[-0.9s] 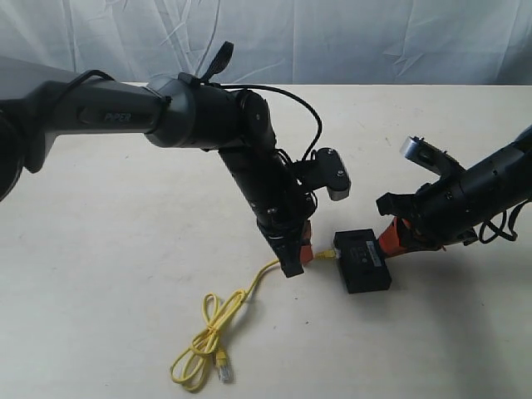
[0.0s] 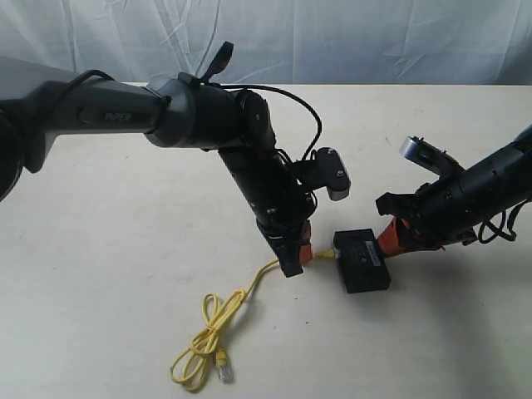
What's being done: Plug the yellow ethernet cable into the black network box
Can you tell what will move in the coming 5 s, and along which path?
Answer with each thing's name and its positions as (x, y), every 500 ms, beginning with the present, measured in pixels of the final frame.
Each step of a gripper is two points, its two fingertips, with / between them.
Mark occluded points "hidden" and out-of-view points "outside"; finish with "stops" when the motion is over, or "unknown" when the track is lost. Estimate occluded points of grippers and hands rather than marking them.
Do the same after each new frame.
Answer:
black network box: (362, 261) (349, 262) stops
robot's left gripper: (312, 263)/(312, 266) (319, 249)/(323, 265) (291, 210)/(295, 219) (143, 106)/(144, 106) outside stops
robot's right gripper: (370, 255)/(371, 255) (357, 253)/(373, 259) (394, 211)/(404, 215) (485, 165)/(485, 165) outside outside outside outside outside outside outside

